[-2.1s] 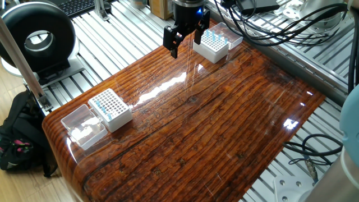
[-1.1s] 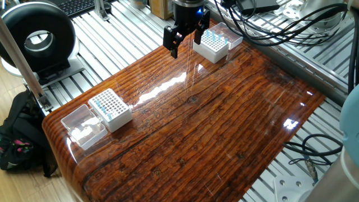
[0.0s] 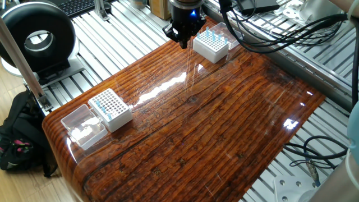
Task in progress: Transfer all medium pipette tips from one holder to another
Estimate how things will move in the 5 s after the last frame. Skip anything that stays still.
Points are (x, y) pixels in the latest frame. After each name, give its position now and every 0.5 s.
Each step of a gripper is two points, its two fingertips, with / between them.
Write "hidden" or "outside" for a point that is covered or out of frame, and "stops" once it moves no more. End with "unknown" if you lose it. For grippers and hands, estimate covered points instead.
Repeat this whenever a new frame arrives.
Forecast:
gripper: (181, 47)/(182, 47) (181, 51)/(181, 51) (179, 54)/(180, 54) (177, 58)/(177, 58) (176, 63)/(176, 63) (175, 64)/(175, 64) (177, 64)/(178, 62) (174, 69)/(179, 65) (171, 56)/(180, 47) (178, 44)/(185, 34) (186, 40)/(189, 32)

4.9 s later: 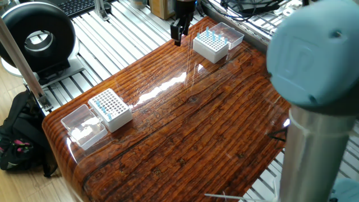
gripper: (182, 42)/(187, 33) (188, 39)/(190, 31) (184, 40)/(188, 33) (184, 37)/(189, 30) (187, 33)/(192, 26) (192, 34)/(196, 28) (195, 37)/(199, 32) (196, 38)/(200, 33) (197, 38)/(199, 34) stops

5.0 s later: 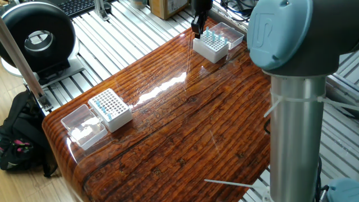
blue pipette tip: (199, 37) (199, 37) (199, 38) (199, 38) (196, 27) (196, 27) (174, 35) (144, 42) (128, 56) (132, 58) (133, 58)
gripper: (197, 38)/(198, 36) (197, 38)/(198, 36) (198, 36)/(199, 35) (199, 30)/(200, 29) (195, 24)/(195, 23) (181, 28)/(181, 28) (176, 34)/(177, 34) (169, 32)/(169, 31) (142, 40)/(142, 39) (128, 53)/(128, 52) (131, 54)/(132, 54)

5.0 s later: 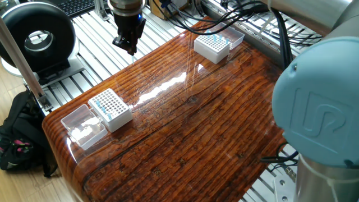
blue pipette tip: (133, 58) (128, 60) (105, 73) (96, 78) (96, 78) (96, 78) (92, 91) (91, 94) (91, 95) (93, 99) (93, 99)
gripper: (131, 54)/(132, 54) (116, 63)/(116, 63) (96, 74)/(97, 74) (89, 81)/(89, 81) (90, 85)/(90, 85) (90, 88)/(91, 88) (91, 89)/(91, 89) (91, 89)/(91, 89) (91, 90)/(92, 90) (88, 93)/(93, 89) (86, 94)/(94, 89)

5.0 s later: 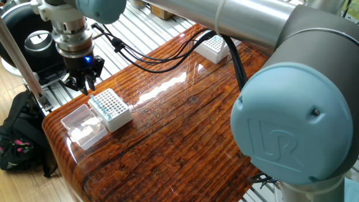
gripper: (86, 94)/(94, 89) (91, 89)/(98, 85) (121, 76)/(125, 71) (135, 70)/(139, 64) (137, 67)/(142, 63) (163, 53)/(168, 49) (181, 47)/(186, 41) (181, 48)/(186, 44) (192, 43)/(198, 38) (210, 36)/(214, 30) (212, 35)/(217, 30)

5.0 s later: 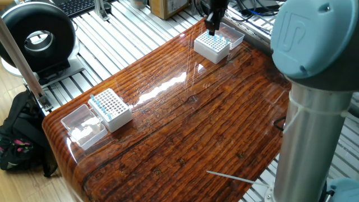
gripper: (212, 36)/(217, 30) (212, 38)/(216, 32) (212, 40)/(216, 35) (213, 41)/(216, 36) (213, 41)/(216, 36) (213, 41)/(215, 37) (213, 41)/(215, 38) (214, 40)/(215, 38) (214, 38)/(215, 36) (213, 35)/(214, 33) (212, 30)/(213, 28)

